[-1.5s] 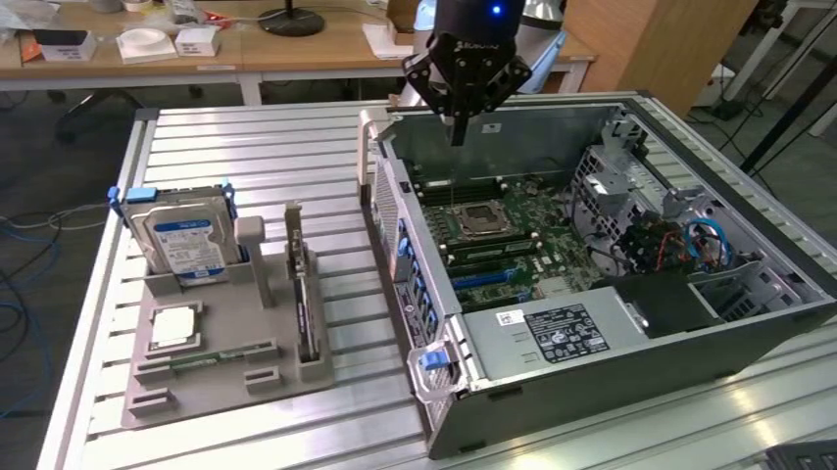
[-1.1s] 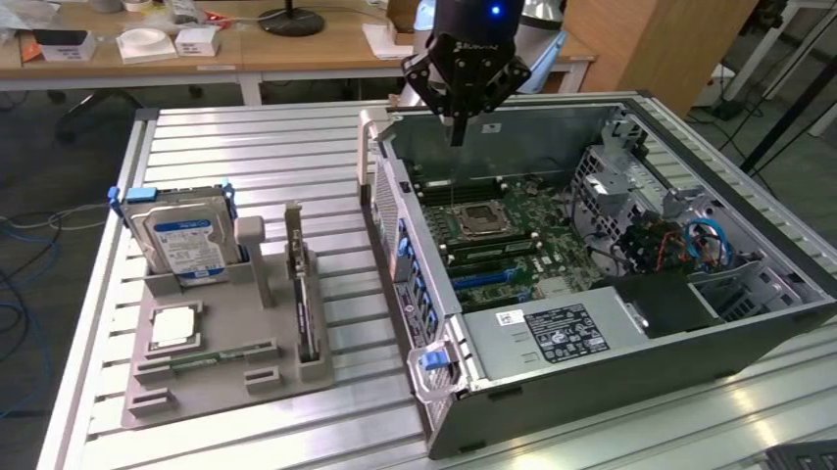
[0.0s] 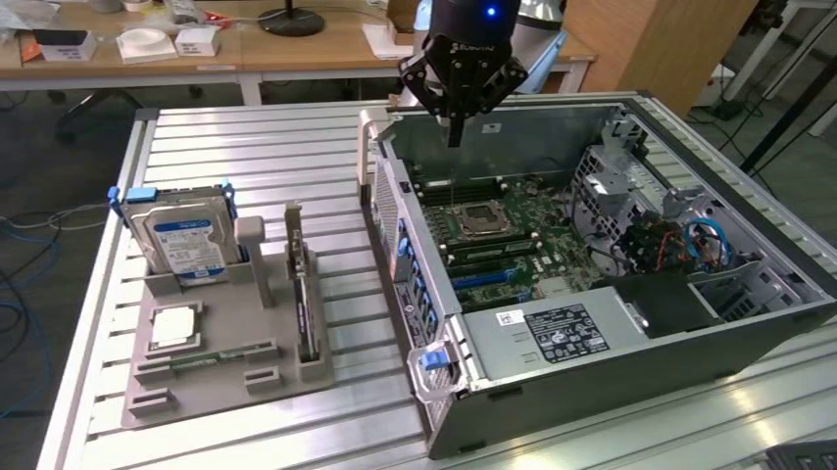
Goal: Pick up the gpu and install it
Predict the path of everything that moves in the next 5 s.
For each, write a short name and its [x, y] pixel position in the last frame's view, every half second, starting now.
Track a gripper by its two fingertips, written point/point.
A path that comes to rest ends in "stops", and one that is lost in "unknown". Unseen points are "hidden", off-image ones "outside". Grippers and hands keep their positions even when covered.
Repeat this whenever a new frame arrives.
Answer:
gripper: [450, 143]/[450, 143] [448, 143]/[447, 143] [445, 144]/[445, 144] [443, 144]/[443, 145] [441, 145]/[440, 145] [439, 146]/[438, 146] [437, 146]/[436, 146] [435, 147]/[435, 147] [433, 148]/[432, 148] [430, 149]/[429, 149] [426, 149]/[426, 149]

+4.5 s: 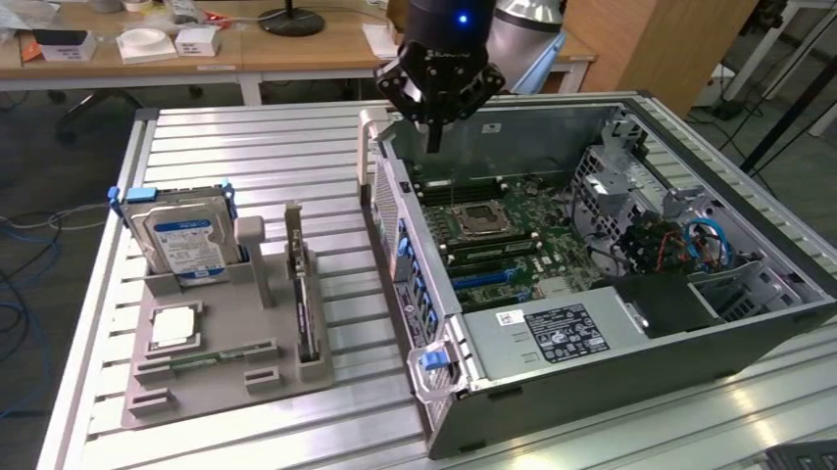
gripper: [430, 149]/[429, 149] [426, 149]/[426, 149] [423, 150]/[422, 150] [420, 151]/[419, 151] [417, 152]/[416, 152] [414, 153]/[413, 153] [411, 154]/[410, 154] [408, 155]/[407, 155] [405, 155]/[404, 155] stops

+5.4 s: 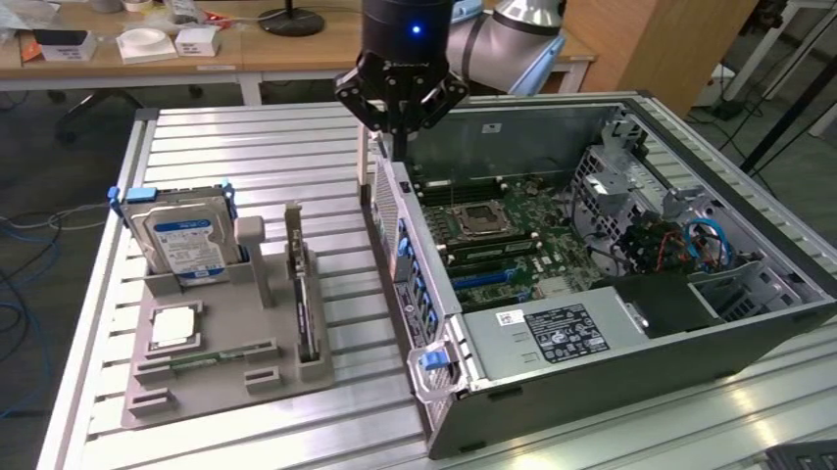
gripper: [397, 158]/[396, 158] [394, 159]/[393, 159] [391, 159]/[390, 159] [388, 160]/[388, 160] [385, 161]/[385, 161] [382, 162]/[382, 162] [380, 163]/[379, 163] [377, 163]/[377, 163] [375, 164]/[374, 164] stops

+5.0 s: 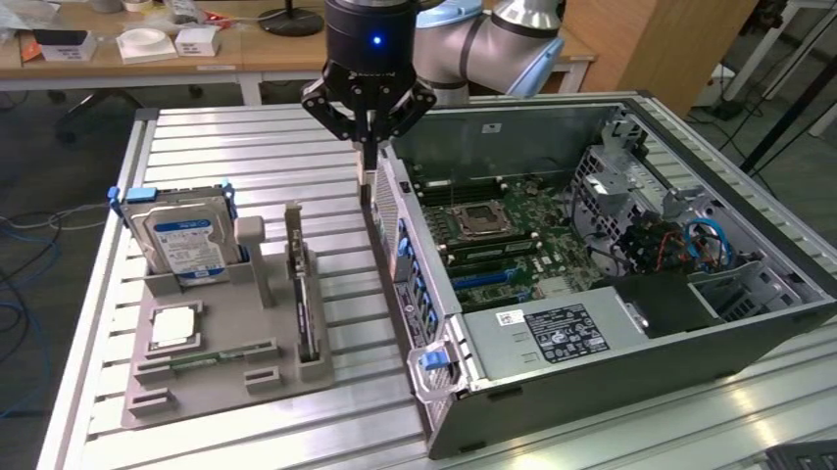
gripper: [369, 166]/[368, 166] [366, 167]/[366, 167] [365, 167]/[365, 167] [365, 167]/[365, 167] [365, 167]/[365, 167] [361, 168]/[361, 168] [350, 169]/[350, 169] [336, 171]/[335, 171] [323, 172]/[322, 172] [309, 174]/[309, 174] [297, 177]/[297, 177]

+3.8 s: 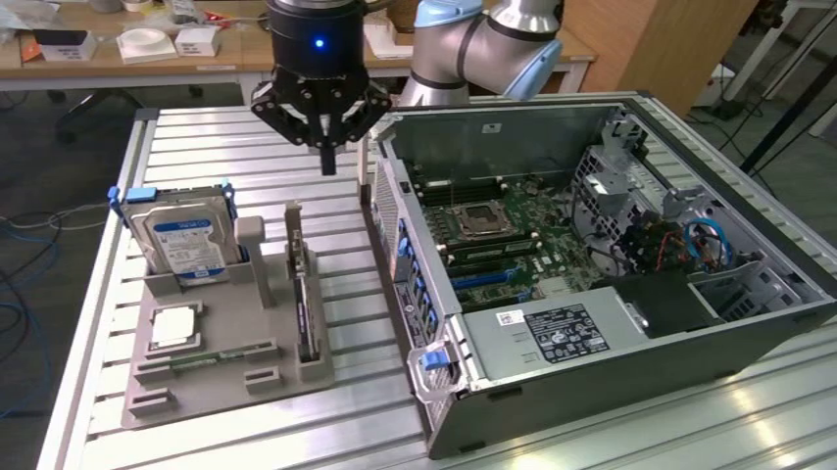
gripper: [328, 171]/[328, 171] [315, 173]/[314, 173] [302, 176]/[302, 176] [292, 179]/[291, 179] [291, 184]/[290, 184] [291, 192]/[290, 192] [291, 201]/[290, 201] [292, 208]/[291, 208] [292, 214]/[292, 214] stops

